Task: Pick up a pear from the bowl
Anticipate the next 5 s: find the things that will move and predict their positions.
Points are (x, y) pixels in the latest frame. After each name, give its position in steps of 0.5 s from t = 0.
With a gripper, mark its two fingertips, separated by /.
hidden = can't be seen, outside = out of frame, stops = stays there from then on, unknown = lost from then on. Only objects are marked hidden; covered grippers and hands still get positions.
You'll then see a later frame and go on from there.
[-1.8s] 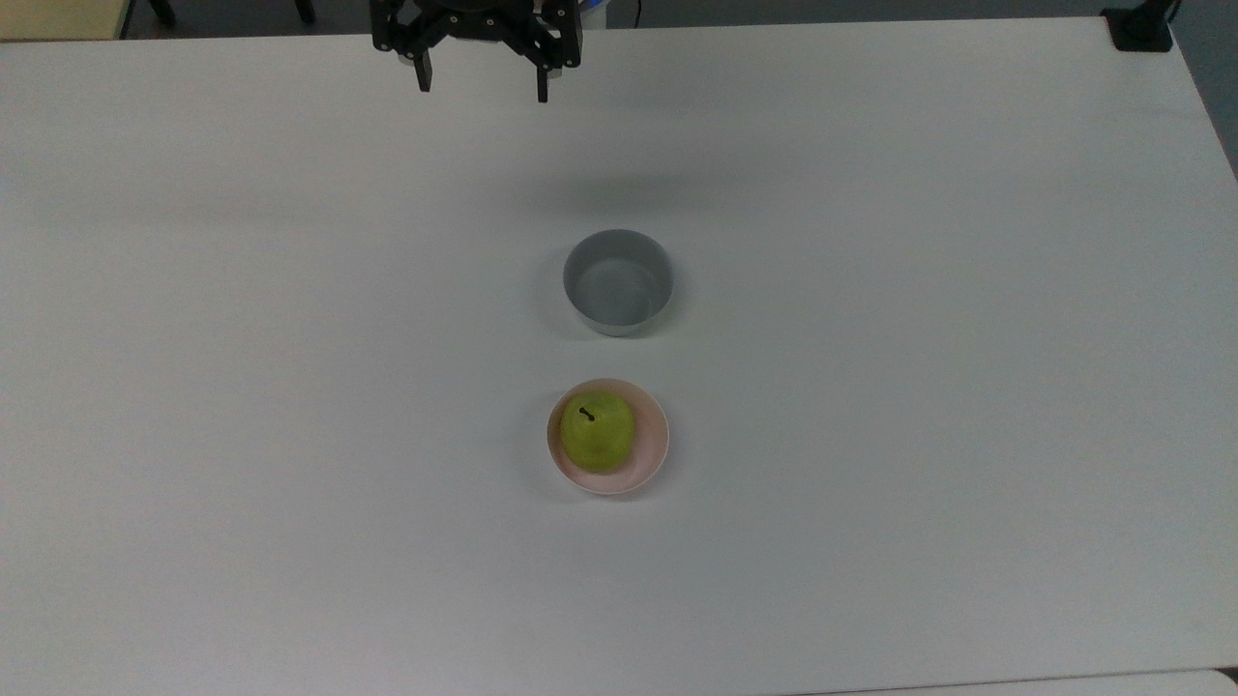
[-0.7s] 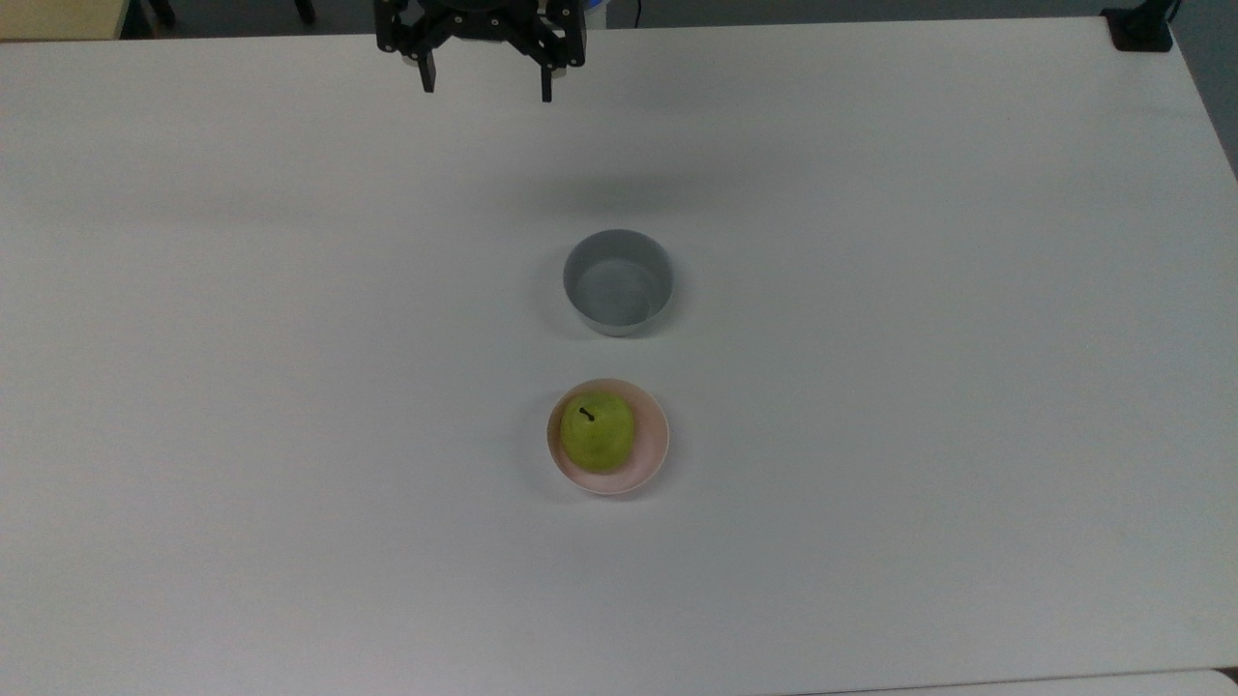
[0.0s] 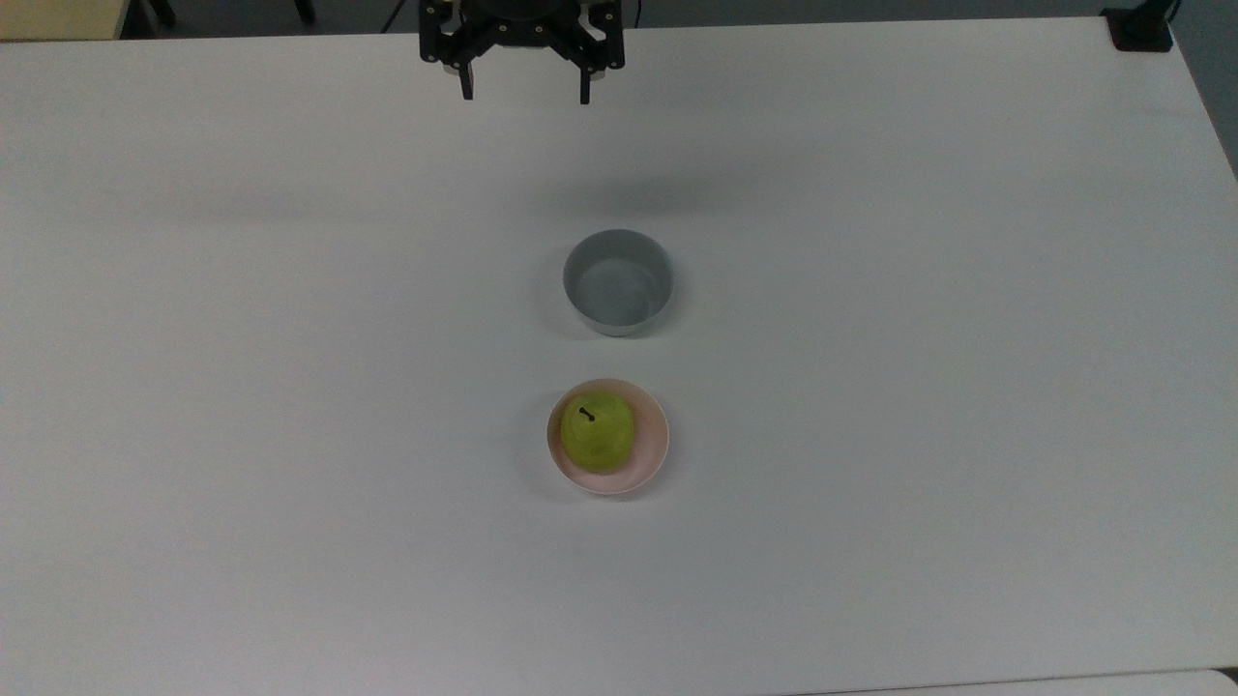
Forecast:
gripper: (472, 91)/(578, 95) (500, 93)/(605, 94) (504, 124)/(608, 123) (515, 217)/(616, 215) (528, 317)/(624, 314) (535, 377)/(628, 372) (541, 410)/(632, 404) (562, 427)/(651, 419) (558, 428)/(647, 420) (557, 431)/(639, 424) (565, 434)/(633, 427)

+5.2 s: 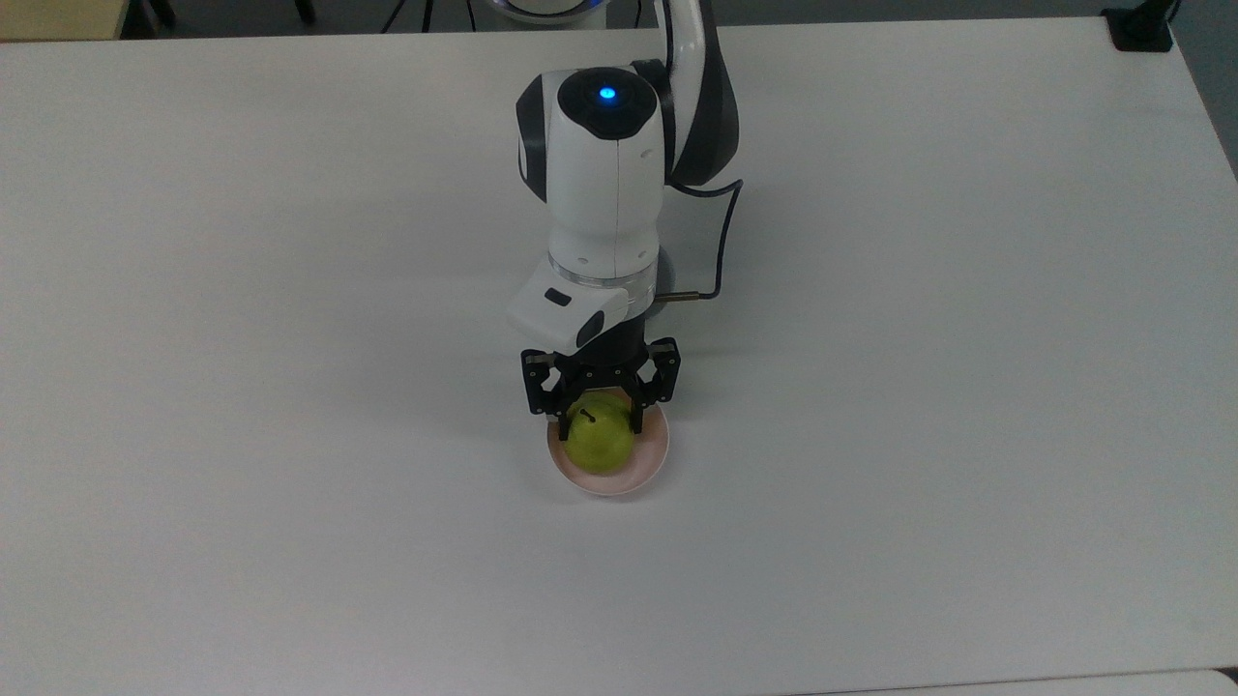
green pear: (600, 433) (600, 433) (601, 431) (590, 402) (563, 383) (458, 391) (388, 415) (398, 454) (406, 477) stops
gripper: (566, 434)/(633, 428) (567, 434)/(633, 428) (567, 434)/(636, 428) (555, 404)/(629, 399) (530, 382)/(606, 380) (418, 382)/(495, 387) (348, 408)/(424, 415) (361, 447)/(434, 453) (373, 476)/(443, 480) (369, 474)/(446, 480) (363, 477)/(442, 482)

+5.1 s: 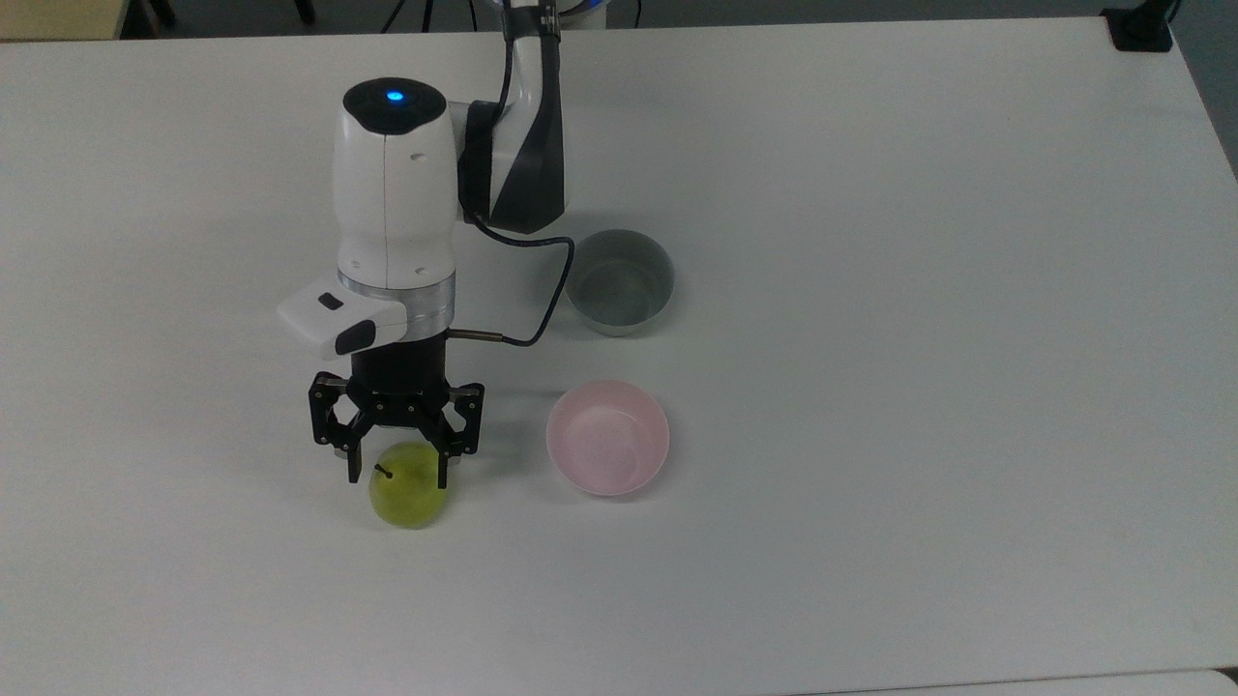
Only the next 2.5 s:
gripper: (359, 476)/(439, 482) (338, 432)/(424, 440) (344, 335)/(450, 347) (390, 217)/(500, 227) (428, 93)/(540, 100) (445, 50)/(556, 54)

